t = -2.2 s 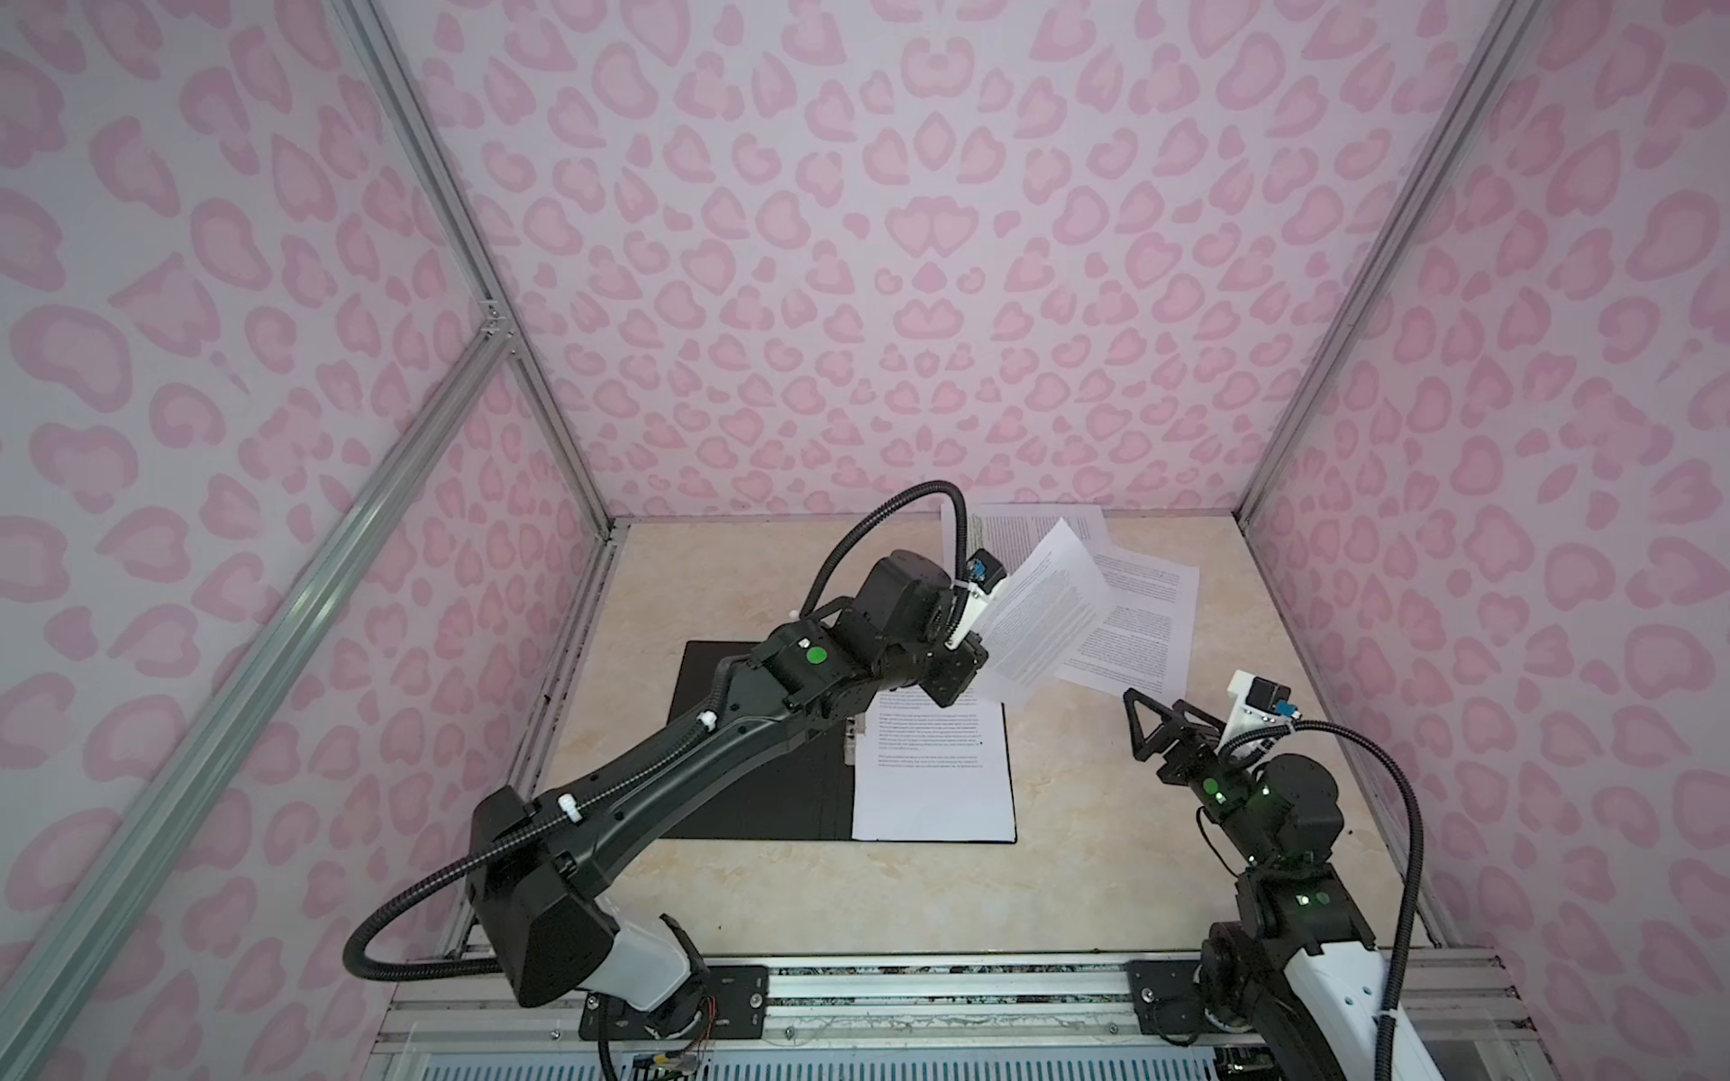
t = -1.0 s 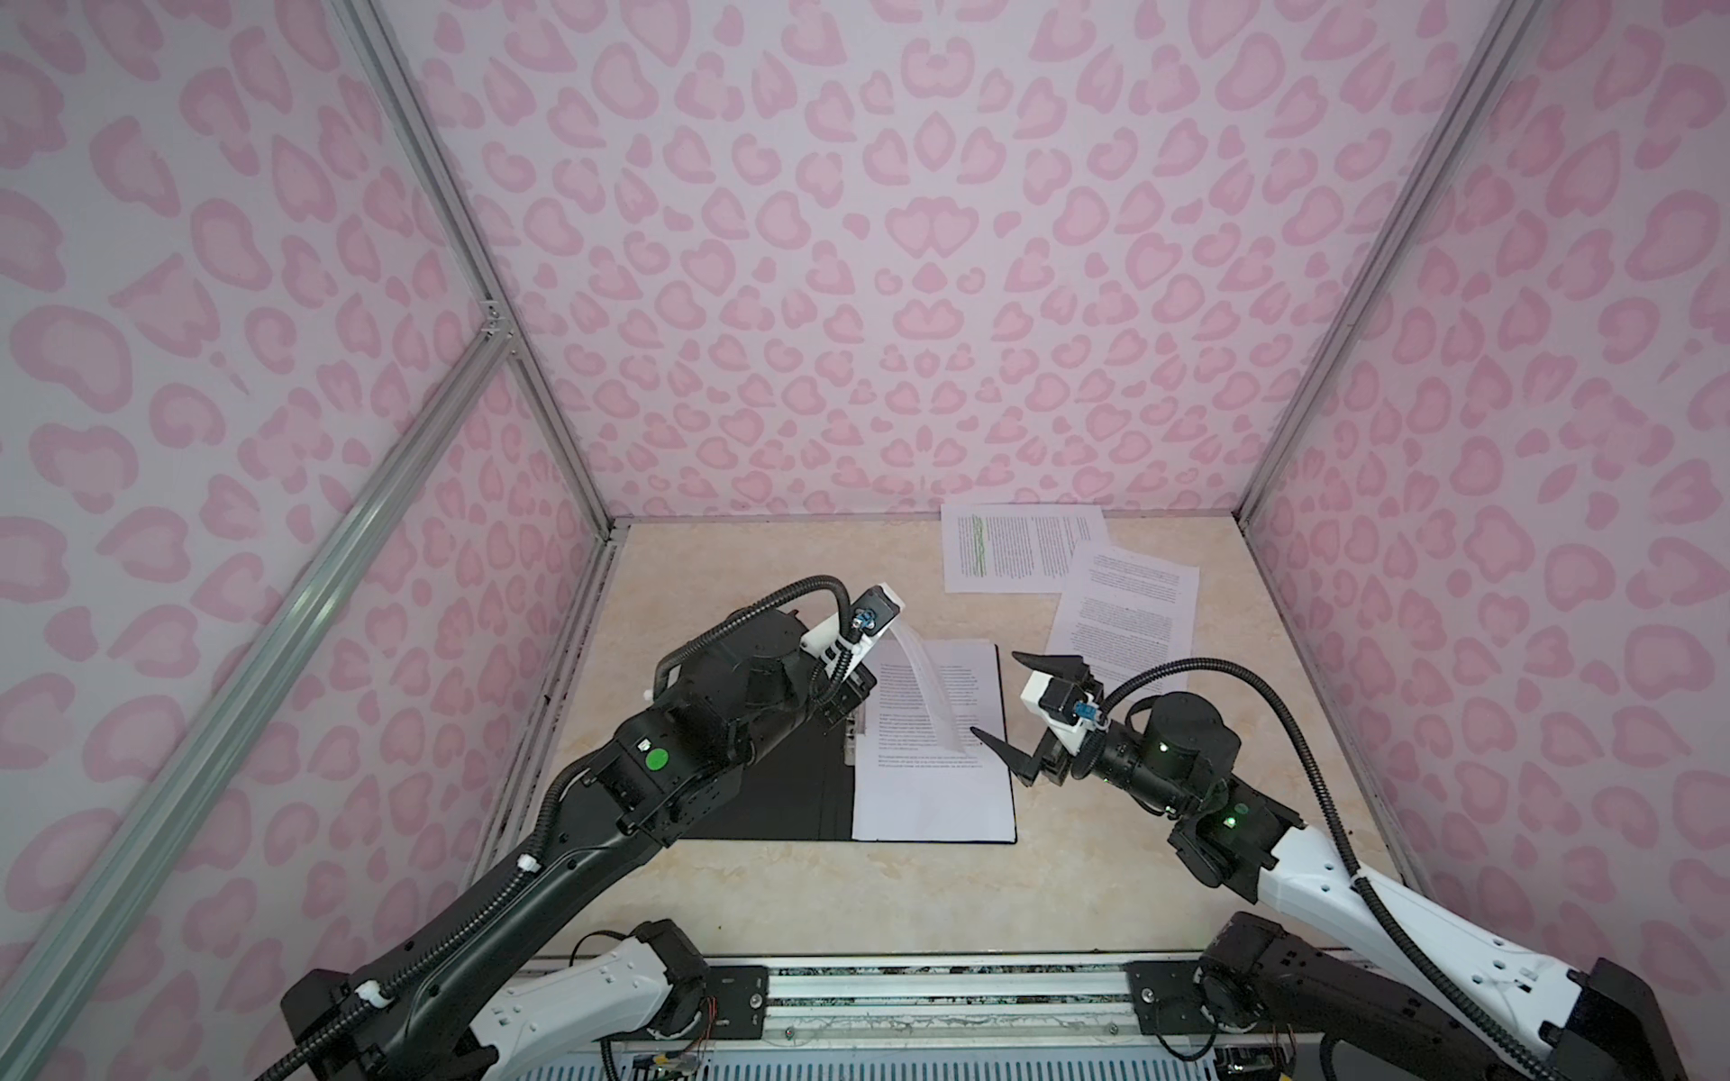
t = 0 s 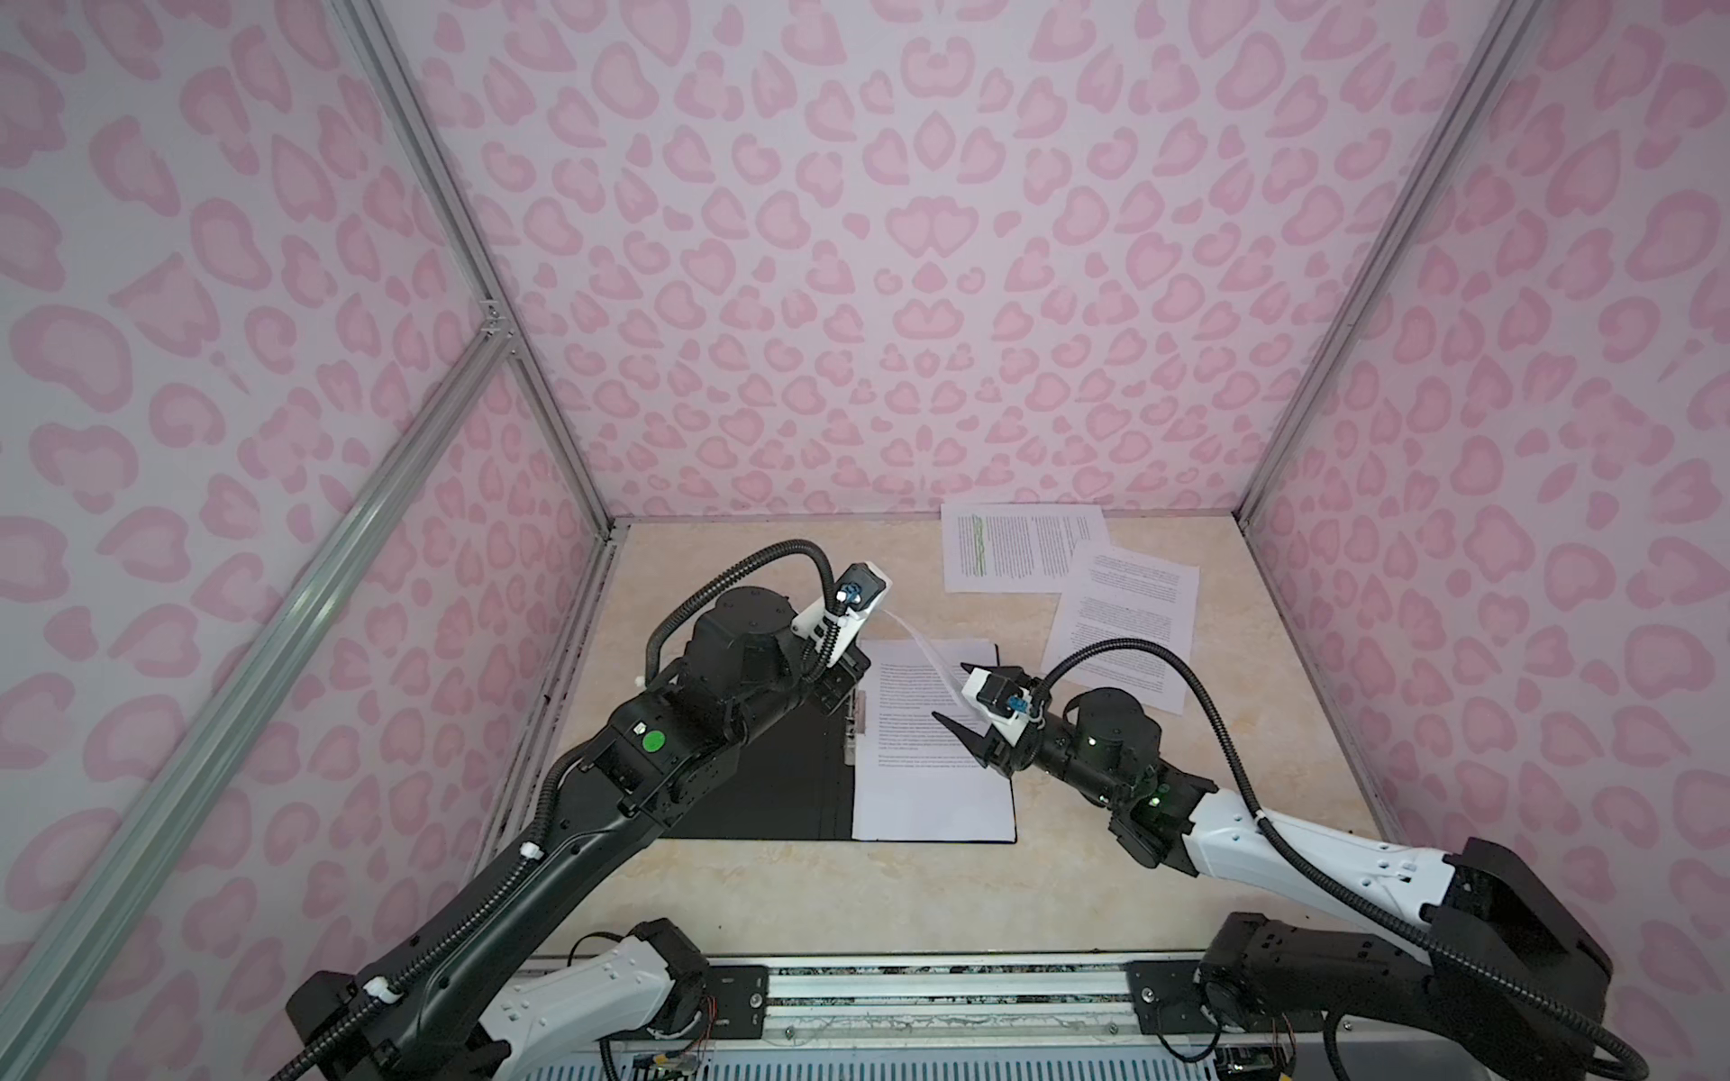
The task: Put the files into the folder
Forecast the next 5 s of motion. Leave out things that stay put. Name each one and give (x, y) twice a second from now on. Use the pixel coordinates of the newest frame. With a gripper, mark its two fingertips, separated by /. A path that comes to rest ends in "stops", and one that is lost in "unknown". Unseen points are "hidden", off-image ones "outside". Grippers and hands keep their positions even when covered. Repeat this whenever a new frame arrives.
white printed sheet: (930, 662) (919, 652) (909, 643) (909, 647) (930, 699) (929, 728) stops
robot's left gripper: (861, 612)/(863, 614) (859, 611)/(860, 613) (812, 574)/(884, 628) (713, 650)/(795, 672) (756, 741)/(825, 768) stops
robot's right gripper: (934, 712)/(961, 667) (947, 691)/(955, 678) (957, 665)/(959, 663) (938, 679)/(940, 678) (964, 711)/(965, 711) (970, 735)/(972, 735) (965, 735)/(967, 734) (958, 740)/(960, 739) (963, 739)/(978, 737) (970, 725)/(977, 725) (971, 721)/(976, 721)

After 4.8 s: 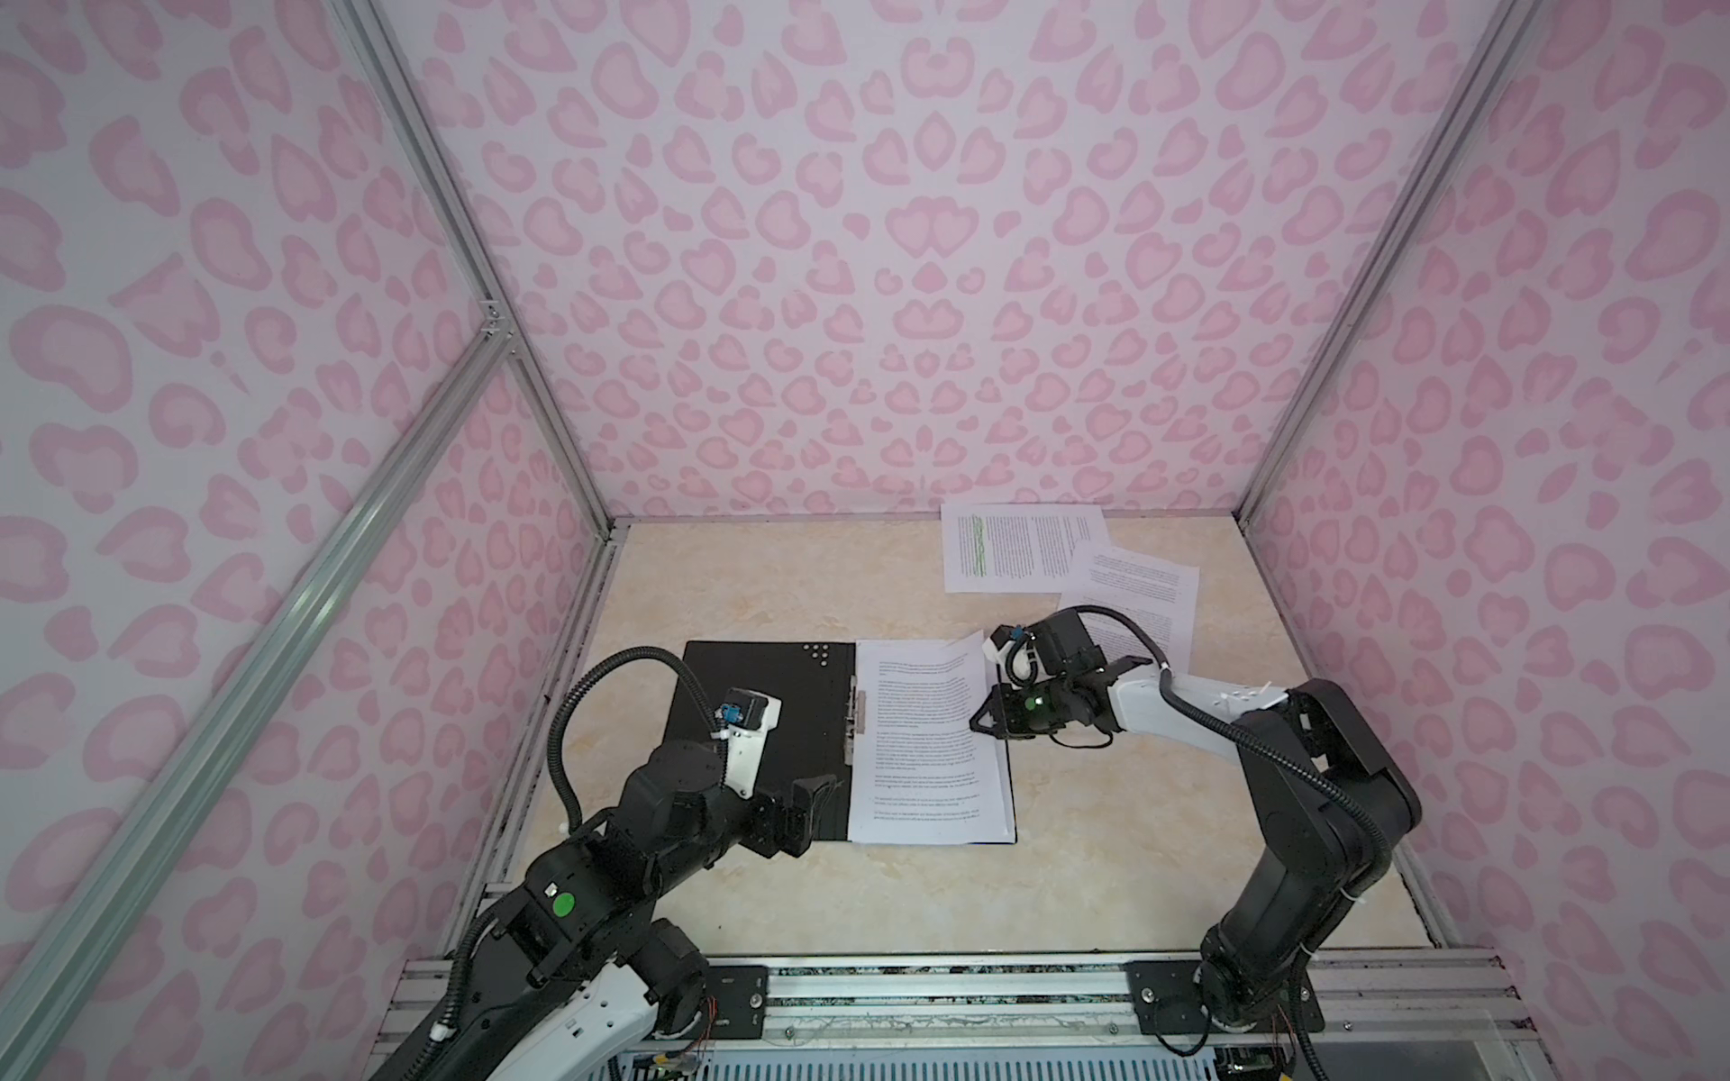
white printed sheet: (1124, 624) (1124, 624) (1124, 624) (1124, 624) (1127, 632) (1139, 675) (1147, 700) stops
robot's left gripper: (765, 749)/(833, 778) (765, 750)/(833, 778) (766, 751)/(833, 781) (764, 752)/(830, 783) (764, 753)/(830, 784) (782, 754)/(843, 787) (967, 789)/(1026, 805) (1070, 772)/(1133, 758) (1060, 768)/(1118, 748) (1082, 759)/(1130, 728) (1095, 778)/(1134, 741)
robot's right gripper: (971, 724)/(975, 724) (967, 721)/(983, 721) (1042, 682)/(1090, 696) (1138, 633)/(1179, 665) (1138, 643)/(1178, 680) (1145, 715)/(1189, 761) (1182, 629)/(1226, 672) (1167, 649)/(1211, 690) (1167, 683)/(1205, 729) stops

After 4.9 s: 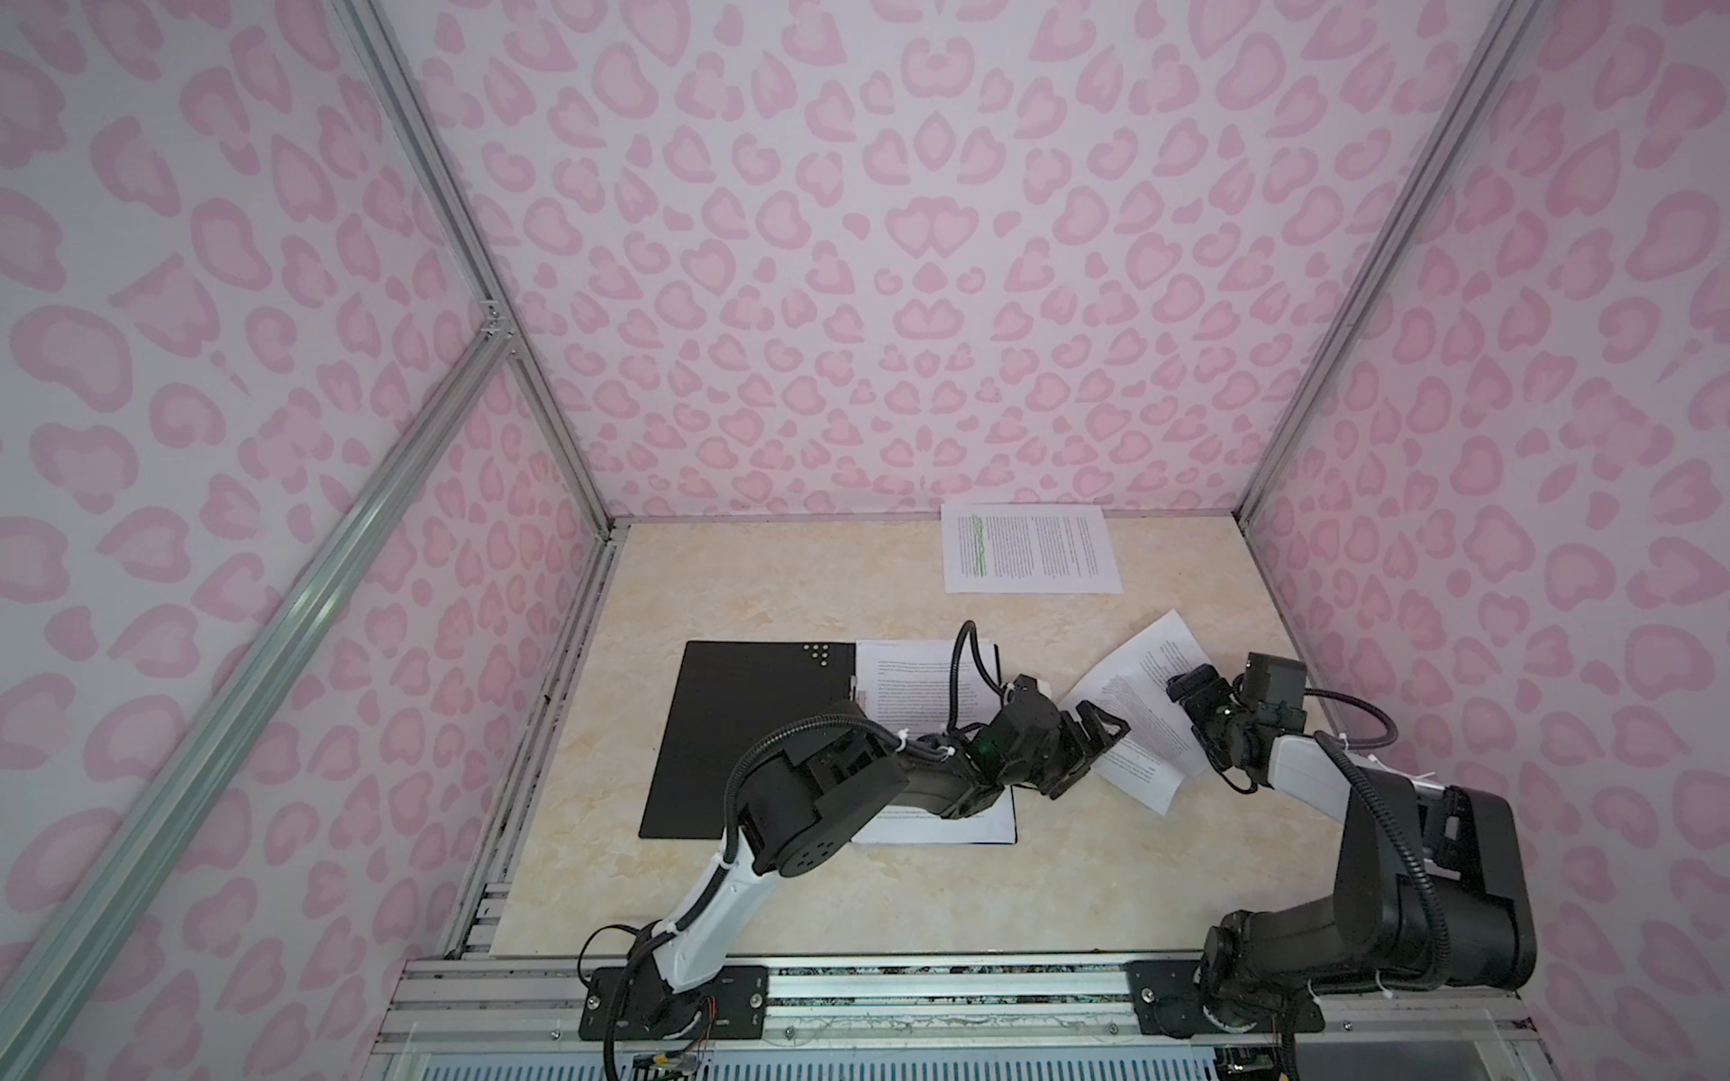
robot's left gripper: (1092, 767)/(1130, 730) (1104, 799)/(1144, 762) (1101, 795)/(1145, 766) (1135, 739)/(1185, 726) (1114, 747)/(1166, 731) (1099, 746)/(1153, 739) (1103, 742)/(1156, 741) (1103, 741)/(1154, 741) (1103, 742)/(1154, 741) (1104, 741)/(1156, 742) (1106, 752)/(1155, 759)
robot's right gripper: (1170, 689)/(1200, 737) (1171, 691)/(1200, 739) (1184, 682)/(1219, 730) (1215, 712)/(1252, 769) (1218, 718)/(1244, 773) (1204, 713)/(1231, 764) (1173, 721)/(1195, 768) (1203, 740)/(1211, 759) (1224, 711)/(1229, 728) (1226, 717)/(1227, 719) (1242, 711)/(1243, 714)

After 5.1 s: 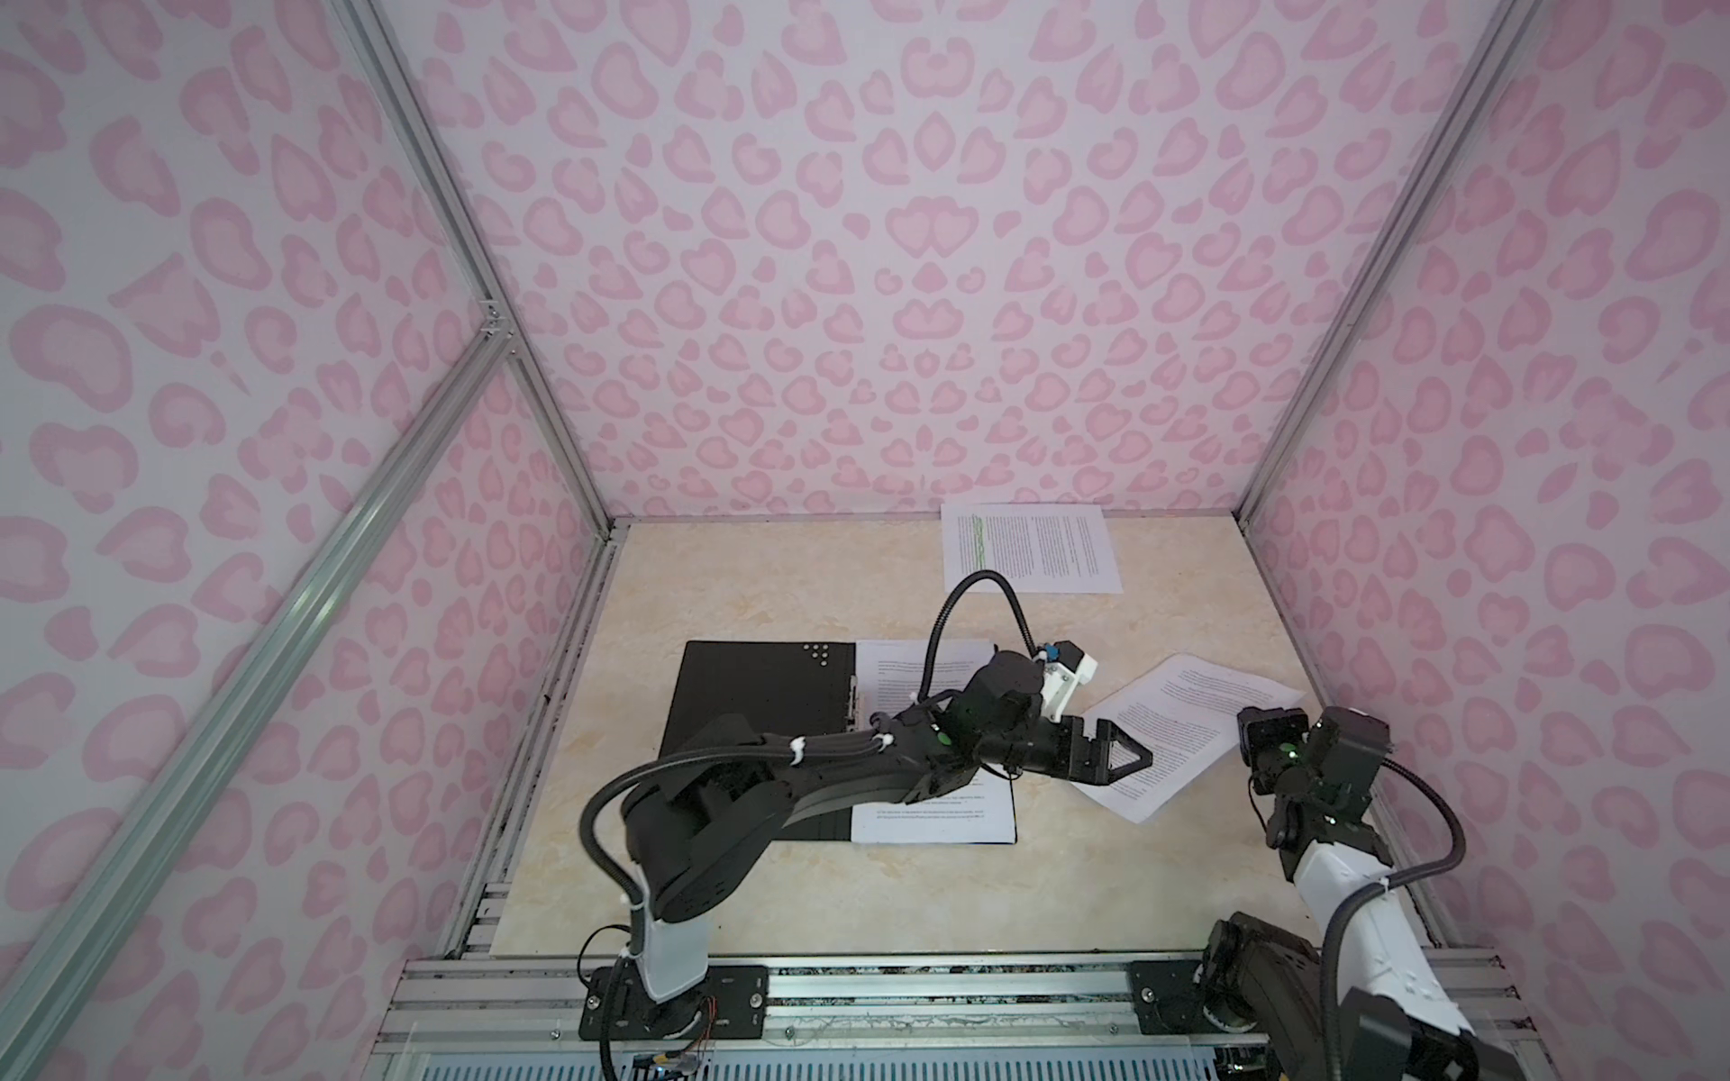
white printed sheet: (1176, 732) (1157, 662) (1092, 581) (1103, 601) (1115, 622) (1131, 640) (1139, 618) (1056, 628) (926, 689) (867, 749) (854, 766)
robot's left gripper: (1101, 750)/(1151, 757) (984, 738)/(1023, 739) (1026, 744)/(1053, 704) (1074, 733)/(1078, 673) (1070, 737)/(1068, 679) (1086, 719)/(1085, 702) (1102, 657)/(1102, 655) (1046, 606)/(1047, 605) (841, 720)/(842, 719) (790, 745)/(792, 744) (777, 753)/(779, 752)
robot's right gripper: (1248, 708)/(1248, 710) (1195, 610)/(1196, 611) (1120, 554)/(1121, 556) (1123, 594)/(1124, 596) (1138, 620)/(1139, 622) (1156, 636)/(1156, 637) (1205, 601)/(1250, 644) (1177, 612)/(1239, 638) (1019, 660)/(1071, 660) (906, 663)/(955, 645) (875, 691)/(916, 674)

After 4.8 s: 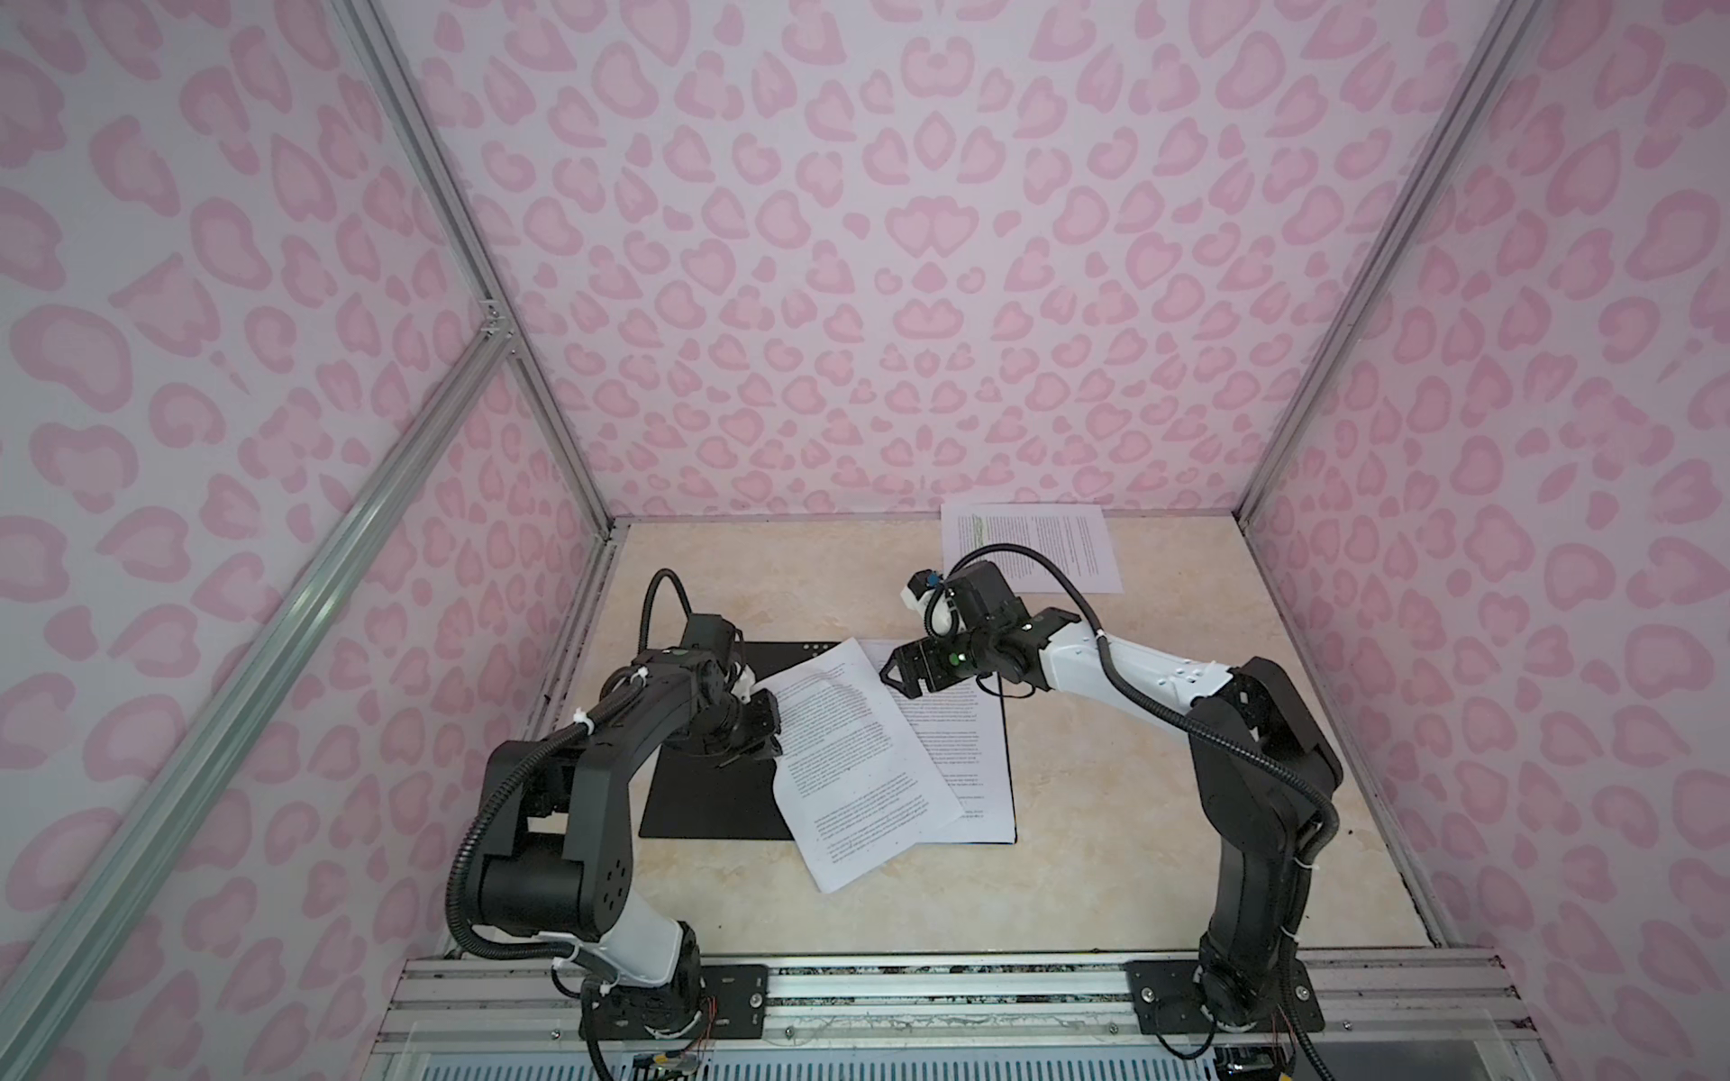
white printed sheet: (854, 765) (854, 767) (854, 768) (866, 759) (926, 725) stops
robot's left gripper: (779, 751)/(781, 750) (777, 754)/(779, 753) (777, 753)/(778, 752) (760, 746)/(792, 726) (724, 712)/(780, 689) (728, 735)/(785, 718) stops
robot's right gripper: (881, 677)/(926, 658) (861, 700)/(893, 687) (861, 702)/(874, 697) (872, 693)/(873, 692) (975, 668)/(976, 669) (981, 675)/(982, 676) (965, 668)/(967, 669) (967, 679)/(969, 679) stops

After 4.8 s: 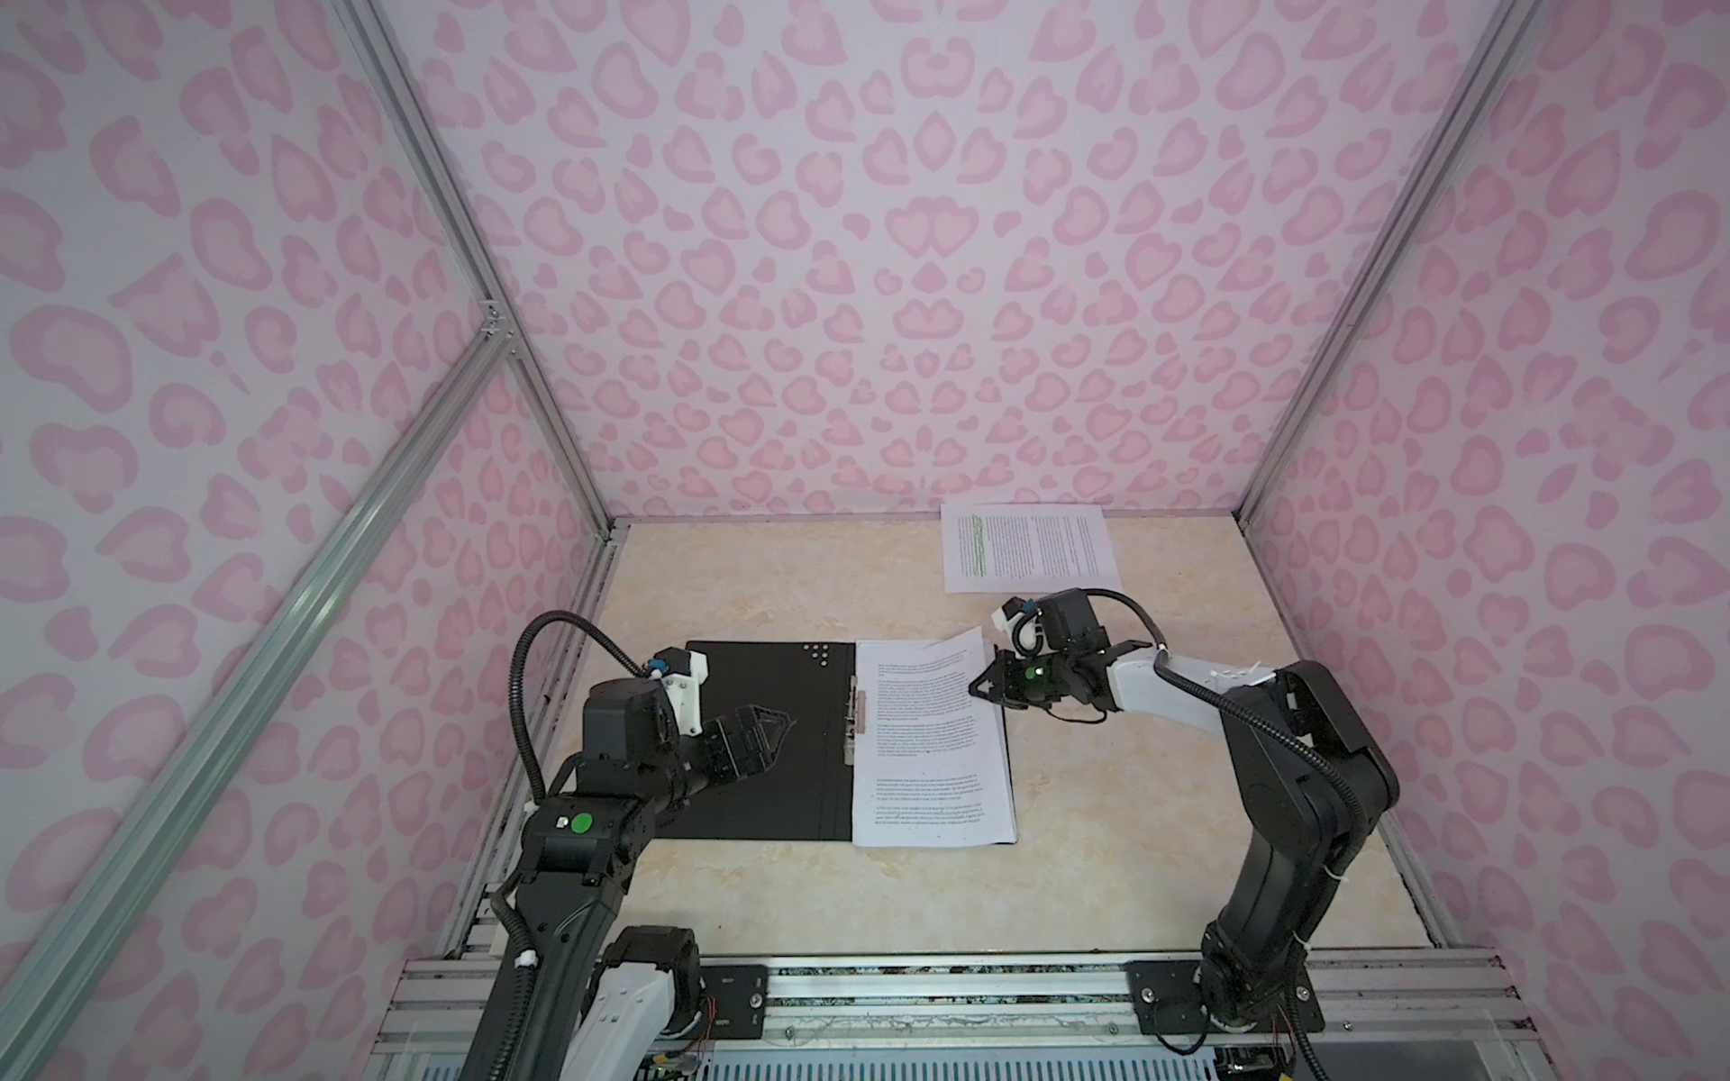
printed sheet with green highlight: (1027, 549) (1027, 549) (1027, 549) (1027, 549) (1027, 549) (1030, 557) (1138, 619) (1141, 661) (1144, 704) (1146, 730) (1146, 730)
robot's left gripper: (729, 736)/(786, 718) (729, 736)/(786, 718) (729, 736)/(786, 718) (730, 735)/(787, 719) (730, 734)/(787, 719) (730, 734)/(787, 720) (731, 733)/(788, 722) (737, 733)/(792, 727) (761, 736)/(810, 728) (952, 757)/(1008, 773) (1040, 718)/(1099, 735)
robot's right gripper: (971, 688)/(972, 688) (974, 686)/(976, 686) (964, 684)/(980, 689) (1037, 591)/(1073, 610) (1017, 531)/(1046, 549) (994, 550)/(1022, 569) (1121, 590)/(1150, 618) (1093, 596)/(1124, 622) (1109, 693)/(1144, 722) (1142, 721)/(1178, 753) (1155, 712)/(1188, 745)

